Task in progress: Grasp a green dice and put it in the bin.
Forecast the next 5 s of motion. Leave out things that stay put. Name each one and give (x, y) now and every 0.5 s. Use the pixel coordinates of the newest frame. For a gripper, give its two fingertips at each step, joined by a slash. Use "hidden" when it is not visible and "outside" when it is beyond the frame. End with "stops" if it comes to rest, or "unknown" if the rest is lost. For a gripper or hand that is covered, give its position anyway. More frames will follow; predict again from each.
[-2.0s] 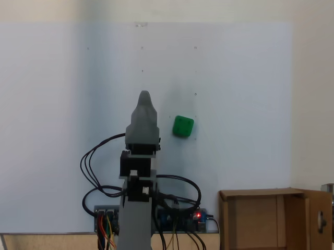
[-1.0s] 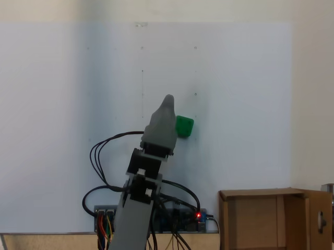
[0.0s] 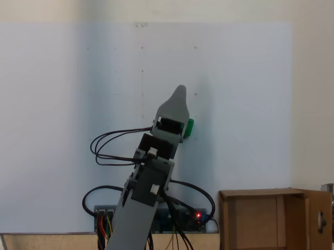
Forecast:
gripper: (183, 82)/(176, 103) (186, 88)/(179, 111) (192, 97)/(183, 120) (190, 100)/(182, 124) (196, 104)/(188, 129) (189, 114)/(180, 143) (189, 112)/(180, 141) (184, 114)/(176, 142) (182, 112)/(176, 139) (182, 112)/(176, 139) (190, 104)/(182, 130)

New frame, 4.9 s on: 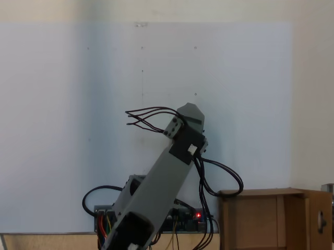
green dice: hidden hidden hidden hidden hidden hidden (245, 144) (265, 181) (271, 219) hidden (263, 239)
gripper: (189, 105)/(181, 131) (196, 102)/(186, 127) (191, 102)/(182, 127) (188, 107)/(179, 130) (185, 115)/(179, 128) (196, 110)/(189, 120) (236, 112)/(224, 122) (292, 180)/(274, 183) (289, 220)/(273, 220) (306, 222)/(276, 221) outside/(301, 171)

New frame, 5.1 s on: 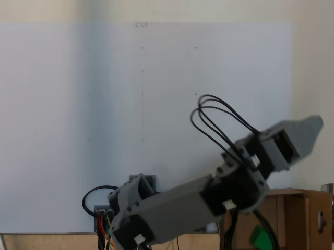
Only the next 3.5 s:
gripper: (332, 125)/(294, 134) (160, 6)/(156, 40) (151, 7)/(150, 34) (157, 35)/(156, 55) (155, 60)/(155, 71) (153, 69)/(154, 75) (153, 79)/(153, 86) (150, 93)/(152, 93)

